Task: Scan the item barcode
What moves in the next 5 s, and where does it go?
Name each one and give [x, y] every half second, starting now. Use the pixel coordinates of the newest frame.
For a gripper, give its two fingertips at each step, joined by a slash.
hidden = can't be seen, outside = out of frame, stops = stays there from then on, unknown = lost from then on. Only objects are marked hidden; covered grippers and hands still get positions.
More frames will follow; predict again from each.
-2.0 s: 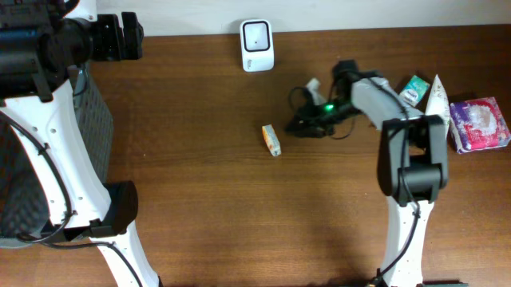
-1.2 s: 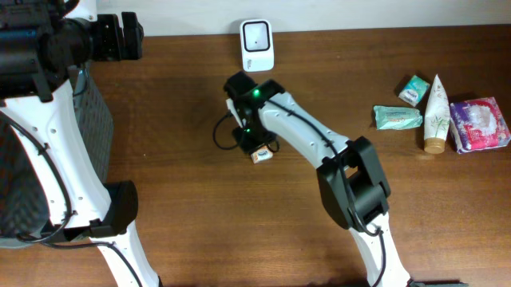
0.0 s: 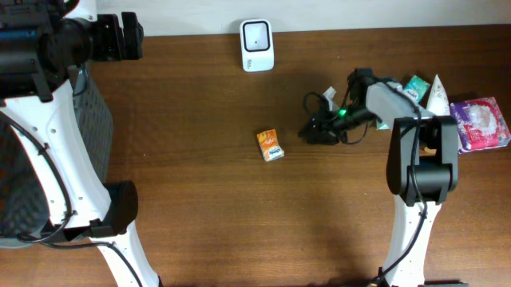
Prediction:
small orange tissue pack: [270, 145] [270, 145] [266, 126] [262, 106] [258, 87] [261, 47] [277, 23] [340, 56] [403, 89] [429, 103] [429, 103]
right gripper: [302, 139]/[299, 133] [271, 144]/[271, 137] [268, 126]/[268, 119] [265, 108]/[265, 102] [263, 89]/[261, 84] [262, 52]/[267, 46] [274, 28]/[284, 22] [335, 57]/[348, 53] [396, 86]/[413, 85] [419, 125]/[446, 117] [416, 172]/[459, 151]

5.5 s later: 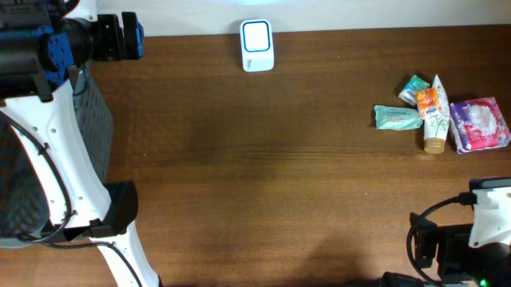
left gripper: [137, 21]/[137, 53] [137, 21]/[137, 53] [137, 21]/[137, 53] [137, 21]/[137, 53] [137, 21]/[137, 53] [137, 21]/[137, 53] [140, 22]/[140, 54] [140, 65]/[176, 101] [132, 137]/[184, 157] [122, 167]/[174, 168] [118, 180]/[167, 177]
right gripper: [413, 215]/[471, 182] [393, 204]/[449, 176] [361, 183]/[414, 165] [357, 172]/[406, 166] [360, 170]/[409, 168] stops

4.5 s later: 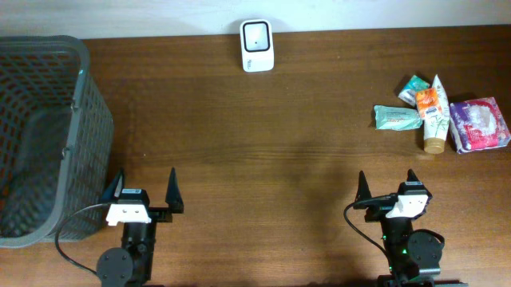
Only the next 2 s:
left gripper: [121, 168]/[173, 167] [118, 181]/[166, 178] stops

